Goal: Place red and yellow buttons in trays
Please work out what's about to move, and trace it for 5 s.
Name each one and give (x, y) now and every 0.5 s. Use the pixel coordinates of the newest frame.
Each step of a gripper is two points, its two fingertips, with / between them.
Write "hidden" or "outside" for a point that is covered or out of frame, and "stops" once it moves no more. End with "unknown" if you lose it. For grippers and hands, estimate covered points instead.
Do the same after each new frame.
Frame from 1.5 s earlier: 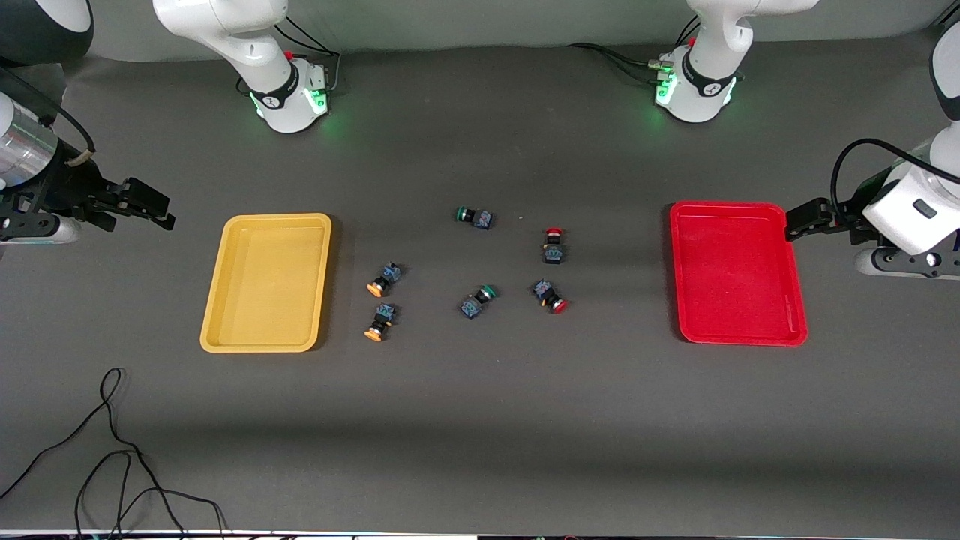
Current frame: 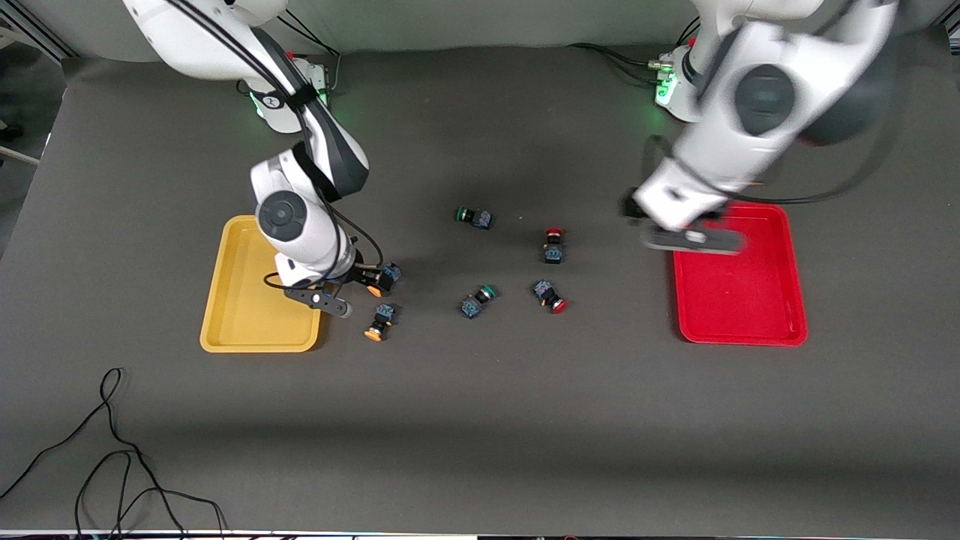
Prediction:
yellow push button: (384, 279) (384, 279) (379, 278) (341, 273) (281, 268) (285, 253) hidden hidden hidden (285, 253) (285, 253)
yellow push button: (379, 321) (379, 321) (379, 321) (379, 321) (379, 321) (379, 321) (379, 321) (375, 320) (356, 315) (275, 304) (261, 305)
red push button: (552, 246) (552, 246) (552, 246) hidden hidden hidden (690, 271) (717, 284) stops
robot's left gripper: (631, 221)/(683, 224) (542, 210)/(588, 212) (537, 237)/(577, 237) (534, 240)/(570, 240) (541, 247)/(554, 246) (570, 262)/(586, 259) (707, 268)/(723, 267) (700, 278)/(715, 278) (716, 276)/(760, 277) (640, 286)/(685, 282) (531, 294)/(566, 274)
robot's right gripper: (345, 275)/(382, 287) (365, 271)/(398, 286) (378, 271)/(397, 280) (339, 262)/(352, 267) (274, 262)/(287, 266) (266, 272)/(302, 286) (348, 305)/(382, 324) (363, 312)/(392, 328) (363, 314)/(378, 322) (250, 297)/(268, 303) (236, 299)/(265, 306)

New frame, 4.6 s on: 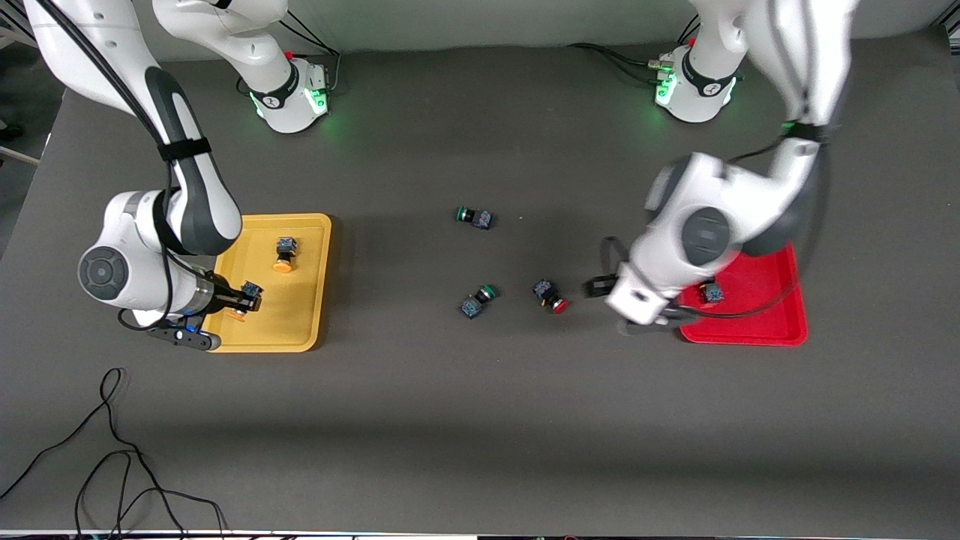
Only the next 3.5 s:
yellow push button: (245, 300) (267, 307) stops
red push button: (549, 295) hidden hidden hidden (780, 270) (769, 275) (761, 279) (758, 280)
robot's left gripper: (598, 293)/(642, 284) (527, 296)/(559, 275) (534, 299)/(551, 287) (546, 298)/(561, 289) (692, 268)/(713, 265) (773, 271)/(792, 272) (756, 273)/(785, 275) (835, 254)/(891, 260)
robot's right gripper: (239, 298)/(257, 303) (220, 295)/(257, 305) (137, 254)/(182, 262) (89, 207)/(139, 209) (98, 210)/(150, 210) (100, 212)/(153, 212) (100, 216)/(153, 216) (104, 221)/(157, 220)

